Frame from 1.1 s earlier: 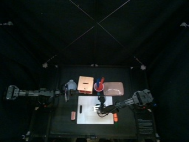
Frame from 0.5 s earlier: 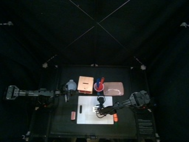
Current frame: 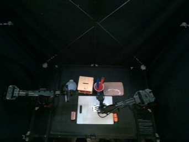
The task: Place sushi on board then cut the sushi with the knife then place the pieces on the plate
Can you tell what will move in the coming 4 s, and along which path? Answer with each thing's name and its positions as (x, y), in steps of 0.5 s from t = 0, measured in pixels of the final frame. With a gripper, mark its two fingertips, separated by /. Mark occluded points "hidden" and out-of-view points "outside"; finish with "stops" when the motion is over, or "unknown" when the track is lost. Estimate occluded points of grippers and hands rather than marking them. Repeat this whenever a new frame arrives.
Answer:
robot's right gripper: (94, 107)/(100, 106) (96, 100)/(101, 97) (99, 87)/(103, 83) (102, 79)/(105, 75) (99, 75)/(102, 72) (100, 78)/(102, 74) (100, 82)/(102, 78) stops

